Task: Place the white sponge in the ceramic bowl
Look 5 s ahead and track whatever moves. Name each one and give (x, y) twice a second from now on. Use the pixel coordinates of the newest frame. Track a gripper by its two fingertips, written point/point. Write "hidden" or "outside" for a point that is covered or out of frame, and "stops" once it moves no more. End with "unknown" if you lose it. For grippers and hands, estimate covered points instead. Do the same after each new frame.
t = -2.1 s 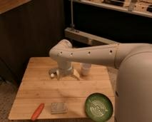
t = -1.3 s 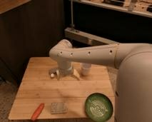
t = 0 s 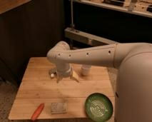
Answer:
robot's right gripper: (76, 81)/(58, 82) (76, 84)/(57, 86) (75, 86)/(57, 88) (75, 89)/(56, 92) (74, 92)/(55, 96) (73, 92)/(54, 97) (70, 94)/(51, 100) (69, 94)/(49, 101) (67, 93)/(48, 101) (65, 93)/(46, 102) (64, 93)/(45, 102)

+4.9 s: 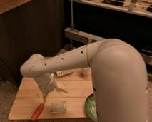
robot's right gripper: (65, 93)/(46, 102) (63, 94)/(44, 103) (61, 94)/(42, 105) (57, 97)/(39, 110) (56, 97)/(37, 111) (56, 98)/(38, 113) (54, 99)/(37, 116) (54, 100)/(37, 117) (52, 101)/(36, 118) stops

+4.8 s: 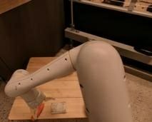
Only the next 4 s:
robot's right gripper: (52, 101)/(36, 119) (52, 101)/(36, 119) (53, 101)/(37, 119) (57, 97)/(46, 117) (56, 98)/(45, 119) (56, 99)/(49, 119) (55, 101)/(52, 121) (54, 101)/(52, 121) (53, 101)/(51, 121)

